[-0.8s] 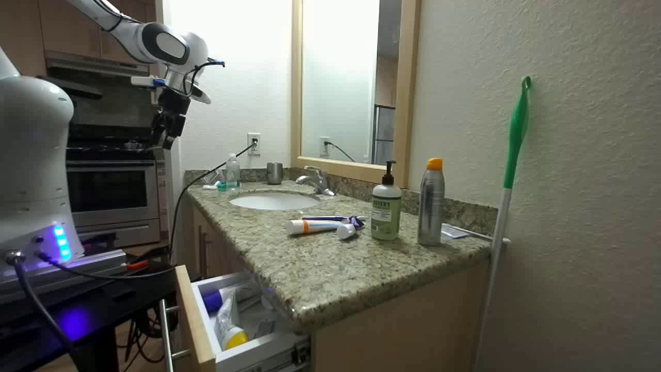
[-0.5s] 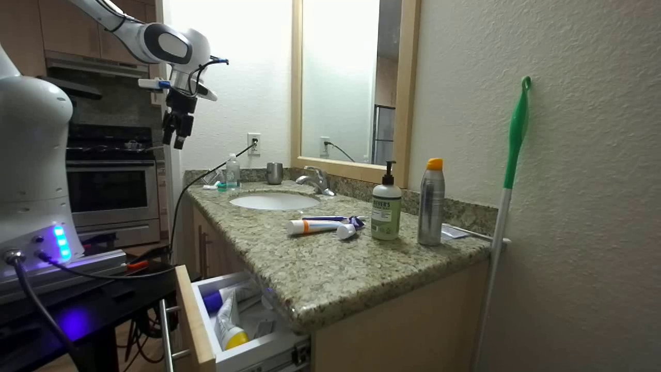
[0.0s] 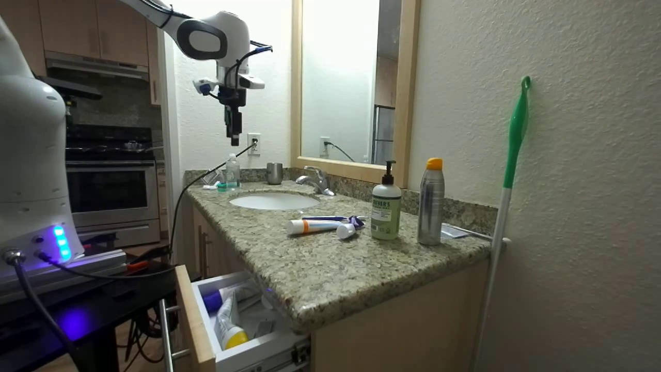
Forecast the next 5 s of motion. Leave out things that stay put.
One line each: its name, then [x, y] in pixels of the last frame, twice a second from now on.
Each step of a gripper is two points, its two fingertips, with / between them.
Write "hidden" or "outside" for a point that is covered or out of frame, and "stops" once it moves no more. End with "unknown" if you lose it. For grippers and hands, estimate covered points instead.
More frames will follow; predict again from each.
gripper: [235, 146]/[229, 138] [251, 149]/[249, 139] [289, 136]/[278, 132] [328, 138]/[316, 138] [331, 150]/[317, 153] [324, 172]/[306, 177] [322, 185]/[306, 189] [318, 209]/[301, 213] [313, 210]/[297, 211] [309, 221]/[296, 222] [309, 225]/[297, 226]

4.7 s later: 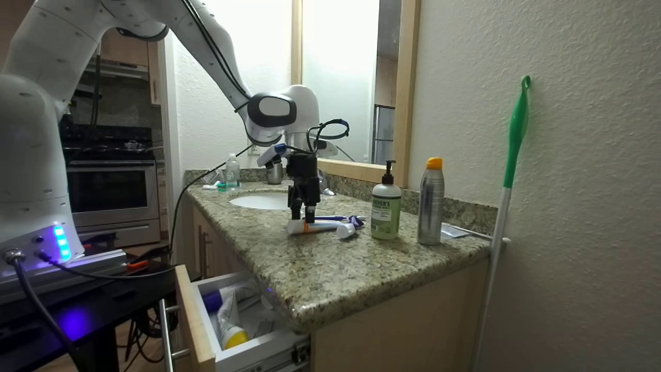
white tube with orange band: [314, 226] [314, 226] [314, 225] [300, 195] [284, 167] [282, 162] [267, 194] [256, 212] [247, 228] [236, 245] [221, 284]
gripper: [310, 223]/[296, 225] [307, 228]/[298, 228] [307, 228]/[302, 227] [296, 196]/[287, 198] [279, 162]/[267, 168] [278, 159]/[265, 165] [271, 187]/[255, 192] [266, 227]/[246, 230] [269, 228]/[248, 231] [255, 243]/[233, 243] [233, 276]/[211, 275]

